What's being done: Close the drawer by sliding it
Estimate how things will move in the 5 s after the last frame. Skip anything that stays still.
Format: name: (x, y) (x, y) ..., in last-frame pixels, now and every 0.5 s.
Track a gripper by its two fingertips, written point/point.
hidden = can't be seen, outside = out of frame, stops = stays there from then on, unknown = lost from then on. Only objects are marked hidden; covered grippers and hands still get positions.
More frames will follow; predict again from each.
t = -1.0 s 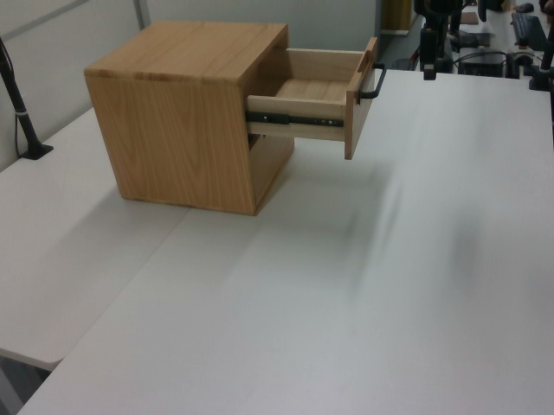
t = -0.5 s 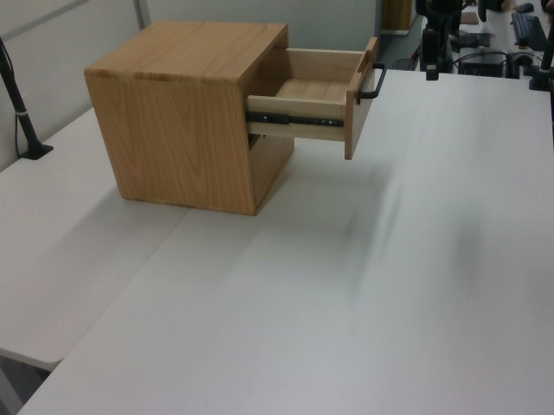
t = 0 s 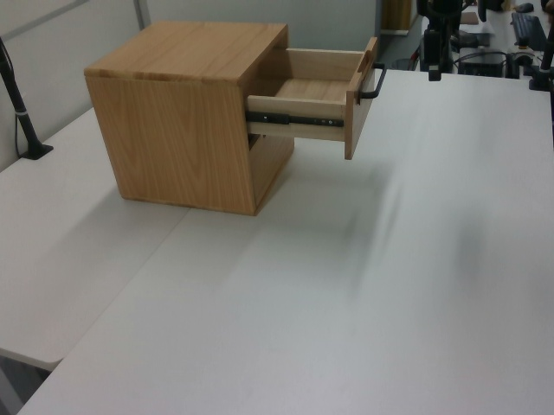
wooden drawer with black handle: (319, 97) (319, 97) (319, 97) (317, 97) (287, 94) (256, 92) (229, 90) stops
gripper: (435, 80)/(435, 75) (435, 81)/(435, 76) (435, 80)/(435, 75) (388, 93)/(389, 88) (348, 95)/(349, 90) (312, 93)/(315, 88) (282, 92)/(284, 87) (283, 89)/(285, 85) (358, 69)/(360, 64) (412, 60)/(413, 55) (415, 63)/(416, 58)

